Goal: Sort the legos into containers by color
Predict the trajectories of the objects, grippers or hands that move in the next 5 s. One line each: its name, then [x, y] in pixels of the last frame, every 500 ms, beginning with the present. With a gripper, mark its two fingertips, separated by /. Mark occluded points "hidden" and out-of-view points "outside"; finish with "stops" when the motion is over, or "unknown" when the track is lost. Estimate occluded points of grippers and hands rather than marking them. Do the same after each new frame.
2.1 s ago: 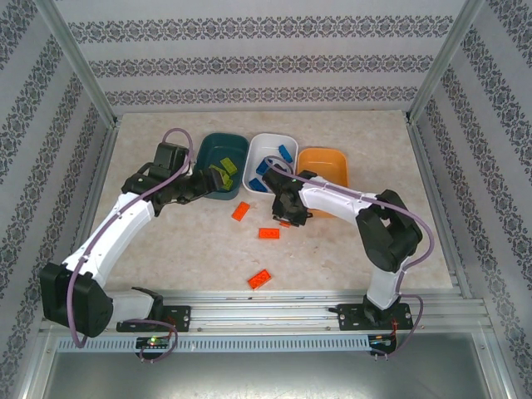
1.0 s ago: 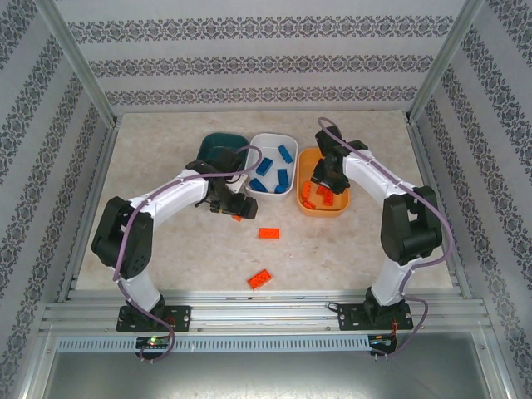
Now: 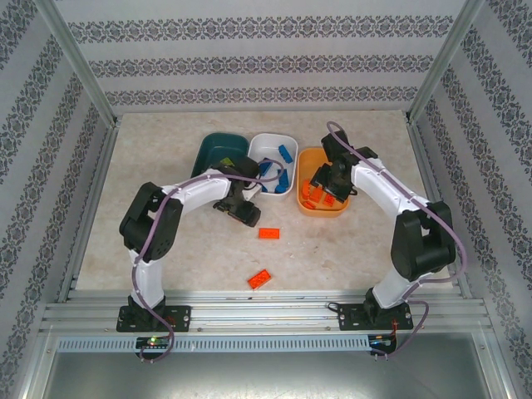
orange lego brick: hidden [241, 212] hidden hidden hidden hidden [327, 170] [328, 188] [327, 194] stops
robot's left gripper: [233, 213]/[250, 222] [238, 214]/[249, 221] [239, 216]/[246, 220] [232, 215]/[240, 220] [252, 201]/[261, 204] [296, 183]/[304, 182] [322, 171]/[329, 168] [329, 170]/[337, 166] [328, 171]/[337, 166] [325, 174]/[335, 170] [319, 178]/[333, 173]
robot's right gripper: [318, 185]/[333, 195] [319, 190]/[335, 200] [318, 191]/[334, 201] [315, 191]/[331, 201] [325, 194]/[340, 205] [346, 211]/[360, 226] [340, 227]/[353, 242] [337, 232]/[350, 247] stops

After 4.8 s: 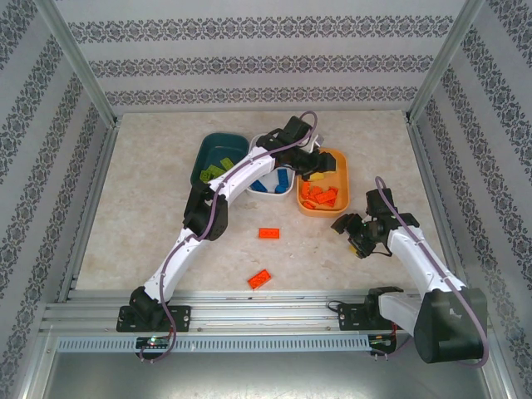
orange lego brick: [269, 234] [269, 234] [269, 234] [269, 234] [269, 234] [269, 233] [270, 232] [272, 231] [273, 229] [283, 216] [312, 180]
robot's left gripper: [322, 176]/[334, 171] [316, 175]/[332, 173] [293, 182]/[314, 185] [256, 194]/[278, 197] [216, 207]/[238, 202] [192, 208]/[212, 197] [187, 212]/[207, 200] [185, 212]/[205, 199] [186, 212]/[205, 200] [191, 210]/[209, 197] [205, 208]/[225, 196]
robot's right gripper: [335, 231]/[348, 247] [331, 235]/[345, 252] [320, 238]/[335, 254] [298, 229]/[316, 243] [272, 228]/[293, 234] [262, 230]/[284, 233] [257, 232]/[279, 234] [261, 235]/[279, 235] [270, 234]/[274, 234] [275, 229]/[279, 229] [310, 179]/[315, 181]

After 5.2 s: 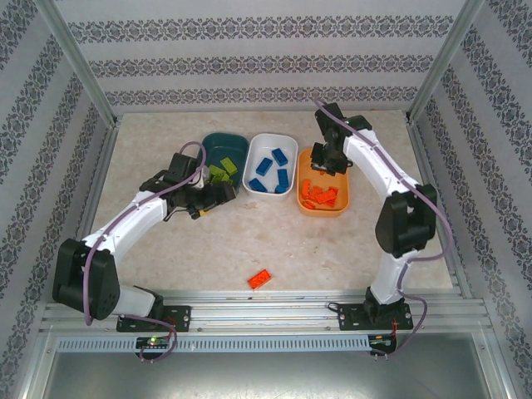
orange lego brick: [324, 165] [320, 167] [319, 172] [312, 176] stops
orange lego brick: [259, 279] [259, 279] [259, 279] [259, 279] [259, 279] [259, 279] [259, 279] [262, 280] [263, 279] [284, 235] [332, 174]
robot's left gripper: [212, 208]/[232, 198] [217, 217]/[244, 213] [216, 220]/[243, 216] [215, 220]/[242, 219] [224, 229]/[251, 236] [213, 237]/[241, 238] [194, 245]/[219, 232] [194, 244]/[219, 231] [193, 244]/[218, 231] [195, 244]/[220, 231] [201, 242]/[224, 229]
robot's right gripper: [319, 170]/[323, 172] [318, 172]/[322, 173] [313, 173]/[327, 176] [318, 153]/[335, 160] [299, 224]/[318, 229] [265, 270]/[292, 263] [244, 290]/[269, 273] [249, 289]/[273, 272] [255, 282]/[270, 272] [273, 239]/[290, 233] [322, 169]/[341, 173]

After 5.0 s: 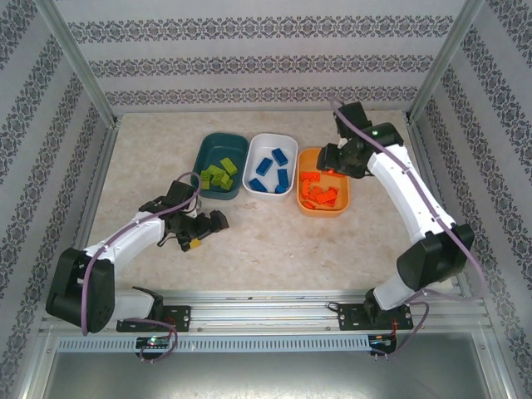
orange lego brick: [335, 170] [328, 163] [324, 164] [321, 168] stops
robot's left gripper: [201, 242]/[225, 229] [210, 241]/[234, 229] [212, 241]/[236, 229] [213, 239]/[237, 228] [213, 238]/[237, 228] [213, 235]/[237, 224] [208, 209]/[233, 202] [168, 189]/[199, 185] [156, 196]/[188, 191] [147, 192]/[178, 187] [146, 190]/[175, 186]
robot's right gripper: [324, 167]/[343, 171] [322, 151]/[339, 157] [315, 164]/[331, 169] [314, 165]/[330, 170] [311, 164]/[333, 171] [307, 152]/[328, 160] [293, 178]/[318, 184] [324, 183]/[353, 175] [349, 188]/[378, 188] [346, 178]/[373, 178] [345, 181]/[373, 182]

